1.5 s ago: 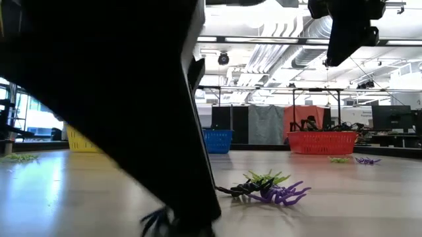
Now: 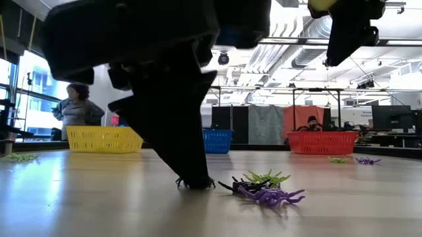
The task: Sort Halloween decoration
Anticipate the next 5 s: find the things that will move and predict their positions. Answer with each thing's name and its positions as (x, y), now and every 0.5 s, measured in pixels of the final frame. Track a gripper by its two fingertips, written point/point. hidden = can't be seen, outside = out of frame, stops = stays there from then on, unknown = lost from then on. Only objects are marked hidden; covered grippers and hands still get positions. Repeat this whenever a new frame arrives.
black toy spider: (195, 183) (190, 158) (185, 134) (156, 82) (174, 73) (240, 70) (240, 54) (207, 40) hidden hidden hidden
robot's left gripper: (201, 175)/(203, 190) (186, 201)/(189, 208) (193, 175)/(193, 175) (160, 78)/(160, 78) (179, 71)/(179, 71) (243, 65)/(243, 65) (245, 41)/(245, 41) (204, 32)/(204, 32) (176, 1)/(176, 1) outside outside
robot's right gripper: (330, 58)/(333, 65) (330, 58)/(333, 65) (330, 58)/(333, 65) (329, 58)/(332, 65) (328, 57)/(332, 64) (328, 57)/(331, 64) (314, 51)/(317, 59) (302, 45)/(306, 53) (294, 34)/(298, 45) outside outside

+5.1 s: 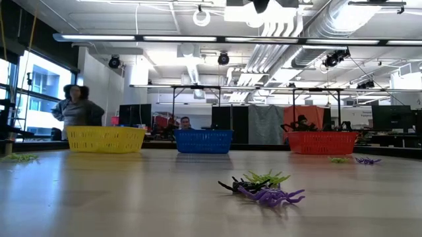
black toy spider: hidden hidden hidden hidden (276, 41) (302, 85) (328, 128) hidden hidden hidden hidden
robot's left gripper: outside outside outside outside outside outside (185, 5)/(188, 4) (178, 12)/(181, 12) (166, 4)/(171, 1) outside outside
robot's right gripper: outside outside outside outside (276, 46)/(276, 46) (315, 106)/(315, 106) (322, 124)/(324, 124) (322, 115)/(329, 120) (361, 122)/(365, 126) (371, 164)/(372, 162) (378, 172)/(377, 171)

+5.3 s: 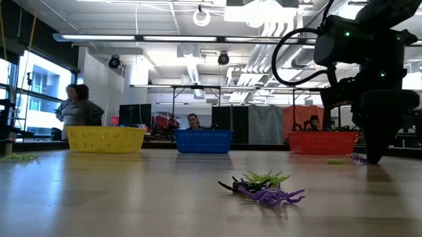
purple toy spider: (363, 159) (310, 126) (256, 102) (207, 111) hidden hidden hidden hidden hidden hidden hidden
robot's left gripper: outside outside outside outside outside outside outside outside (106, 5)/(110, 0) outside outside
robot's right gripper: (378, 166)/(378, 166) (341, 126)/(341, 126) (249, 102)/(249, 102) (203, 117)/(203, 117) (206, 128)/(206, 128) (207, 129)/(211, 131) (243, 82)/(246, 86) (352, 9)/(350, 20) outside outside outside

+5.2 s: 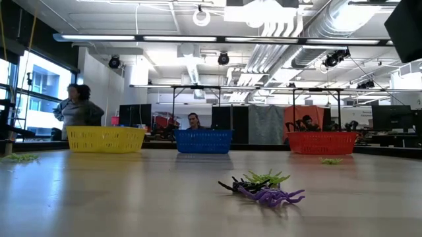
black toy spider: hidden hidden hidden hidden (354, 81) (325, 103) (316, 108) (322, 128) hidden hidden hidden
robot's left gripper: outside outside outside outside outside outside (124, 5)/outside (131, 8)/(135, 4) (135, 10)/(140, 6) stops
robot's right gripper: outside outside outside outside (345, 76)/(345, 76) (328, 104)/(328, 104) (313, 110)/(313, 110) (319, 126)/(319, 126) (324, 132)/(324, 132) (324, 133)/(328, 132) (323, 94)/(329, 96)

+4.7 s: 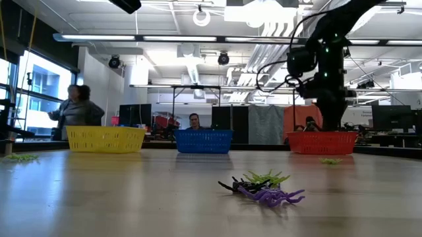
black toy spider: hidden hidden hidden hidden hidden hidden hidden hidden (354, 77) (318, 90) hidden
robot's left gripper: (135, 10)/(140, 6) (128, 8)/(132, 3) (125, 0)/outside (123, 1)/outside outside outside outside outside (127, 2)/outside (134, 7)/(138, 4) (142, 8)/(146, 6)
robot's right gripper: (328, 128)/(333, 127) (346, 69)/(351, 75) outside outside outside outside outside outside (346, 82)/(346, 82) (316, 93)/(316, 93) (317, 129)/(317, 129)

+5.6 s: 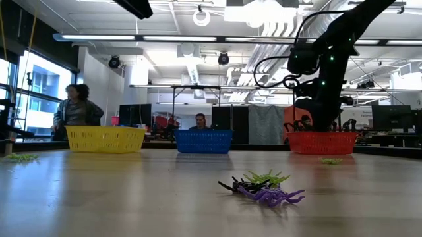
green toy spider: (331, 161) (331, 161) (331, 161) (331, 161) (331, 161) (330, 158) (330, 157) (330, 157) (263, 133) (195, 110) (141, 92)
robot's left gripper: (146, 16)/(152, 14) (144, 18)/(149, 16) (136, 11)/(141, 8) (136, 7)/(142, 3) (128, 6)/(132, 1) outside outside outside outside outside outside
robot's right gripper: (315, 134)/(319, 133) (316, 109)/(321, 108) (348, 50)/(352, 57) (351, 99)/(351, 99) (321, 135)/(321, 131) (334, 160)/(334, 157) (336, 176)/(337, 173) (336, 164)/(336, 164) (249, 80)/(249, 80) (178, 83)/(178, 83) (134, 96)/(134, 96)

